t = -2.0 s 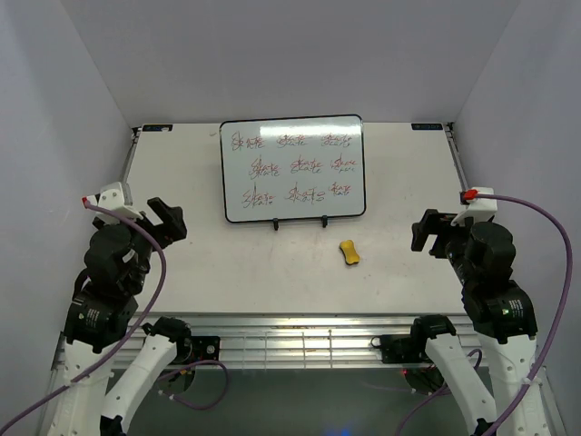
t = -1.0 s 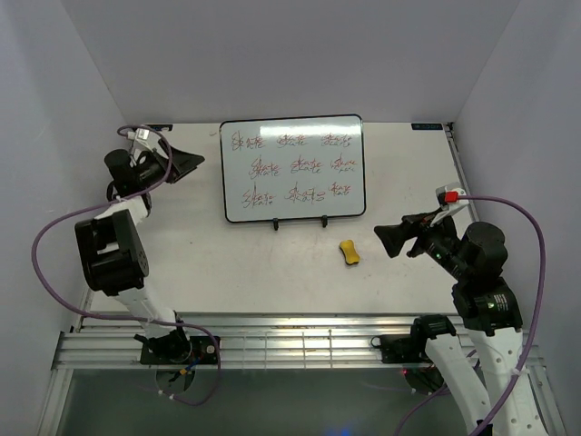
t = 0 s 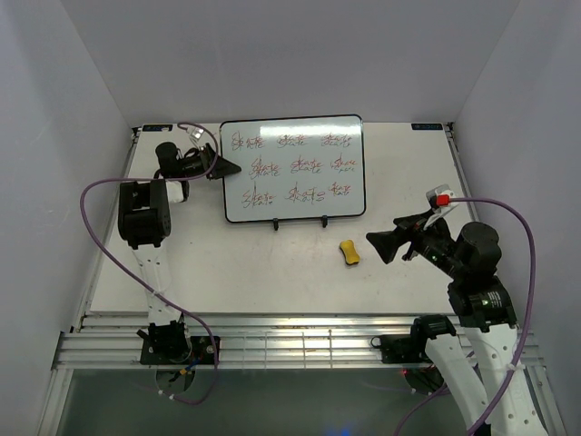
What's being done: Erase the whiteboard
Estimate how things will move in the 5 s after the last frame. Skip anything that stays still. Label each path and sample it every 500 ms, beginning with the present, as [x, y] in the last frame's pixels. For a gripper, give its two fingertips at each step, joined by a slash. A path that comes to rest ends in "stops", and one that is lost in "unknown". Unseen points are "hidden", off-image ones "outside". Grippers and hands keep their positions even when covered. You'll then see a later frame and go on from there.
black-framed whiteboard: [293, 169] [294, 169] [296, 167] [295, 165] [294, 157] [281, 143] [267, 128] [263, 128] [262, 132] [302, 183] [324, 253]
yellow bone-shaped eraser: [350, 253] [350, 253] [350, 253] [350, 253] [350, 253] [350, 253] [350, 253] [350, 253] [351, 251] [381, 230] [354, 230]
robot's left gripper: [240, 171]/[241, 169] [242, 170]/[242, 170] [244, 164]/[244, 164] [244, 160]/[244, 160] [242, 154]/[242, 154] [232, 136]/[232, 136] [207, 130]/[207, 130] [201, 136]/[201, 136] [202, 139]/[202, 139] [244, 181]/[244, 181] [271, 246]/[271, 245]
robot's right gripper: [367, 233]/[393, 219] [366, 232]/[391, 219] [366, 233]/[390, 220] [367, 232]/[392, 220] [368, 230]/[393, 219] [363, 230]/[386, 228] [341, 251]/[363, 245] [342, 252]/[359, 247] [346, 250]/[355, 247] [376, 231]/[386, 228] [352, 231]/[361, 228]

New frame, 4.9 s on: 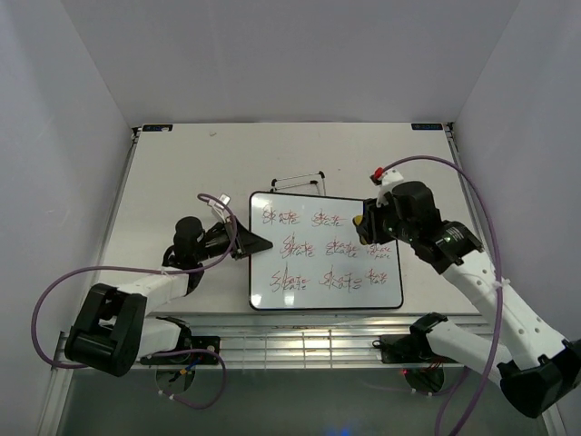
black-framed whiteboard: [324, 252] [322, 261] [321, 270] [321, 273] [321, 273] [321, 274] [321, 274] [320, 275] [318, 276] [314, 276] [312, 276]
yellow bone-shaped eraser: [362, 230] [303, 232] [267, 239] [270, 242] [282, 241] [252, 249] [276, 239] [284, 241] [278, 255] [299, 251] [271, 250]
robot's left gripper: [272, 243]/[272, 243] [267, 257]/[267, 257] [266, 269]/[266, 268] [265, 271]/[265, 270] [265, 271]/[265, 271] [264, 272]/[265, 271] [264, 272]/[264, 272] [263, 274]/[263, 273] [263, 274]/[263, 274] [257, 272]/[257, 271] [256, 273]/[256, 272]
robot's right gripper: [358, 228]/[368, 225] [293, 238]/[301, 232] [260, 238]/[267, 232] [261, 246]/[268, 240] [276, 242]/[283, 236] [240, 254]/[246, 247] [256, 237]/[263, 231] [280, 240]/[287, 235] [293, 252]/[299, 248] [336, 244]/[344, 243] [262, 250]/[269, 245]

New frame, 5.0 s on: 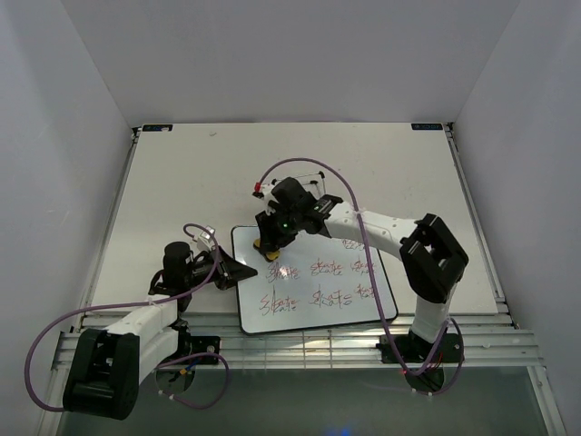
yellow bone-shaped eraser: [267, 250] [351, 239] [352, 247] [328, 249] [373, 244] [347, 252] [326, 263] [363, 257] [354, 257] [322, 259] [326, 257]
robot's left gripper: [256, 273]/[256, 272] [255, 271]/[255, 271] [253, 270]/[253, 270] [252, 270]/[252, 269] [252, 267]/[252, 267] [252, 267]/[252, 267] [252, 267]/[252, 267] [249, 263]/[249, 262] stops
robot's right gripper: [262, 249]/[269, 245] [345, 238]/[353, 238] [346, 247]/[354, 246] [323, 248]/[330, 246] [369, 243]/[377, 244] [339, 252]/[347, 250] [321, 263]/[328, 260] [361, 255]/[369, 256] [348, 256]/[356, 256] [320, 256]/[327, 254] [317, 258]/[325, 255]

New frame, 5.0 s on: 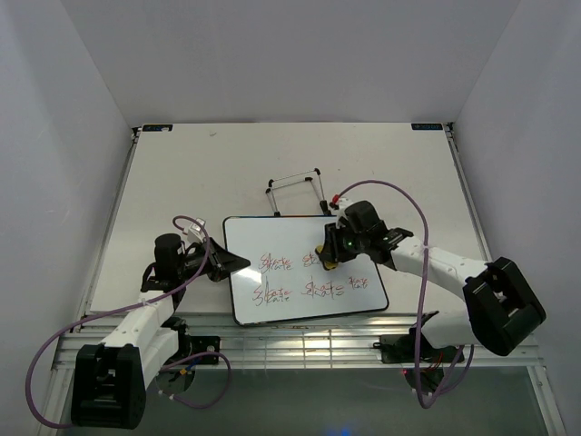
yellow bone-shaped eraser: [327, 257] [312, 259] [314, 258] [306, 261] [270, 270] [284, 259] [269, 259] [267, 269] [256, 297] [273, 296] [269, 299]
robot's right gripper: [320, 257]/[328, 254] [294, 264]/[301, 259] [320, 254]/[329, 252] [301, 262]/[309, 258] [259, 272]/[267, 266] [280, 258]/[288, 254] [259, 260]/[267, 255] [262, 271]/[269, 265] [251, 299]/[257, 291] [269, 296]/[276, 289] [291, 286]/[299, 280]

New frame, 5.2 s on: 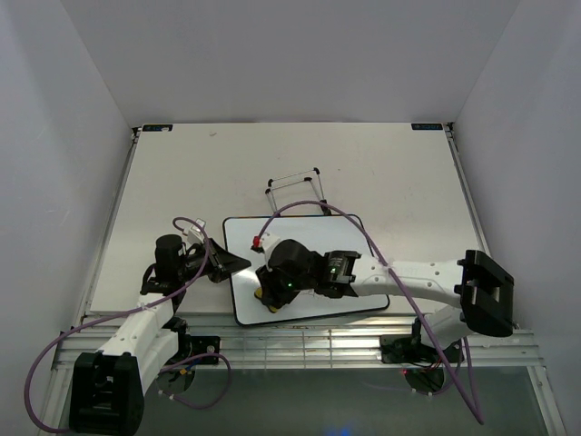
yellow bone-shaped eraser: [268, 301] [277, 301] [317, 286] [265, 287] [264, 274] [312, 261] [332, 274] [331, 284] [331, 286] [366, 271] [359, 270]
robot's right gripper: [263, 301]/[269, 294] [279, 298]/[286, 292] [311, 286]/[319, 283] [250, 286]/[257, 280] [261, 271]/[268, 265] [308, 262]/[316, 259] [337, 276]/[345, 275] [322, 290]/[329, 287] [330, 281]/[338, 280] [365, 267]/[374, 270] [361, 266]/[369, 268]

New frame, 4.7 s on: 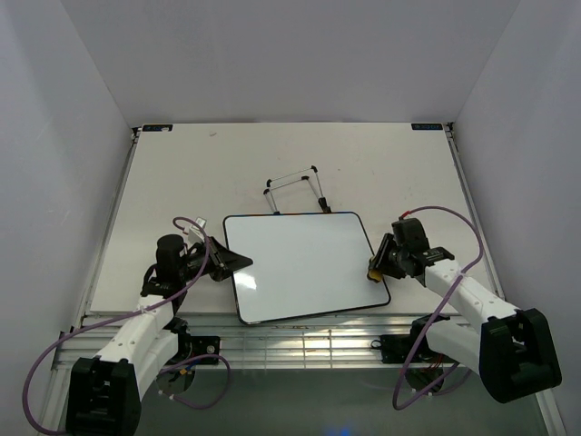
black-framed whiteboard: [305, 266] [303, 266] [304, 267] [304, 266] [302, 264] [302, 248] [301, 216] [303, 176] [304, 163] [303, 156] [298, 158]
yellow bone-shaped eraser: [376, 269] [345, 271] [351, 256] [379, 243] [408, 243] stops
robot's left gripper: [250, 261]/[251, 260] [250, 261]/[250, 260] [250, 263]/[251, 262] [250, 261]/[250, 260] [250, 258]/[250, 258] [249, 243]/[249, 242] [248, 216]/[248, 215] [255, 175]/[255, 175] [257, 152]/[258, 152] [257, 155]/[257, 156] [248, 156]/[248, 157]
robot's right gripper: [371, 267]/[380, 270] [338, 270]/[346, 269] [342, 253]/[350, 254] [375, 251]/[383, 253] [407, 240]/[416, 243] [407, 235]/[426, 242] [413, 212]/[441, 223] [400, 199]/[425, 206] [390, 204]/[416, 208] stops

